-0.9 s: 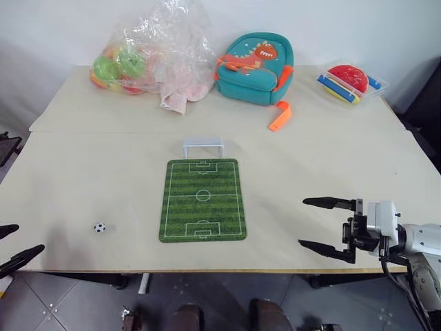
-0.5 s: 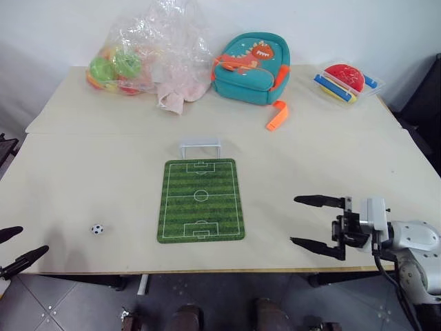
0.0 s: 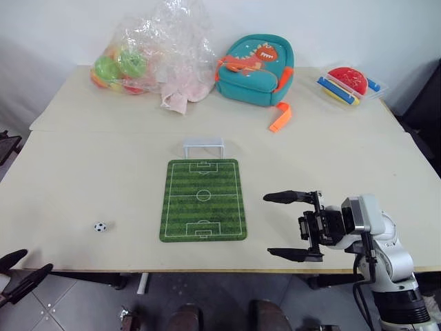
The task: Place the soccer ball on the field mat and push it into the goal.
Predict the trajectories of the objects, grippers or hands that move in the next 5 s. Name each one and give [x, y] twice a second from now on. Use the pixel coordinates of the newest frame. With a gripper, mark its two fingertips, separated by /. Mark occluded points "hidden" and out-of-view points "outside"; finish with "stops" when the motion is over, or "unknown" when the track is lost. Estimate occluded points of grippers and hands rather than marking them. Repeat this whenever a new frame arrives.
small soccer ball: [100, 227] [96, 230] [97, 230] hidden hidden hidden [107, 228] [165, 224] [204, 224] [206, 226] [208, 227]
left gripper: [28, 251]/[53, 265] [92, 210]/[112, 231] [101, 220]/[111, 228] [106, 221]/[111, 226] [102, 217]/[110, 224] [102, 219]/[109, 226] [115, 221]/[121, 227] [175, 220]/[178, 229] [214, 220]/[215, 232] [219, 216]/[220, 235] [215, 214]/[216, 236]
right gripper: [263, 198]/[267, 250] [267, 201]/[271, 250] [269, 199]/[270, 246] [267, 189]/[267, 237] [262, 185]/[261, 232] [262, 187]/[261, 233] [269, 192]/[269, 238] [292, 210]/[293, 254] [302, 219]/[304, 262] [291, 216]/[293, 260] [283, 213]/[285, 257]

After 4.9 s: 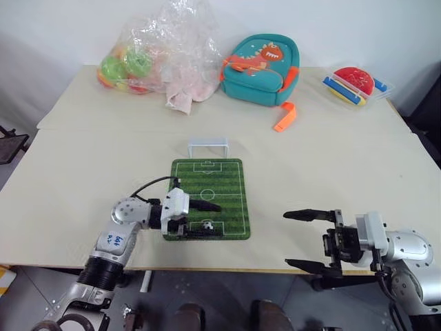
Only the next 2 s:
small soccer ball: [208, 227] [208, 227] [208, 227] [210, 217] [212, 183]
left gripper: [222, 209]/[223, 234] [187, 236]/[188, 247] [197, 249]/[198, 254] [217, 229]/[219, 234] [192, 202]/[194, 206]
right gripper: [283, 215]/[285, 260] [287, 203]/[286, 246] [288, 208]/[288, 251] [293, 215]/[291, 257] [301, 201]/[289, 236]

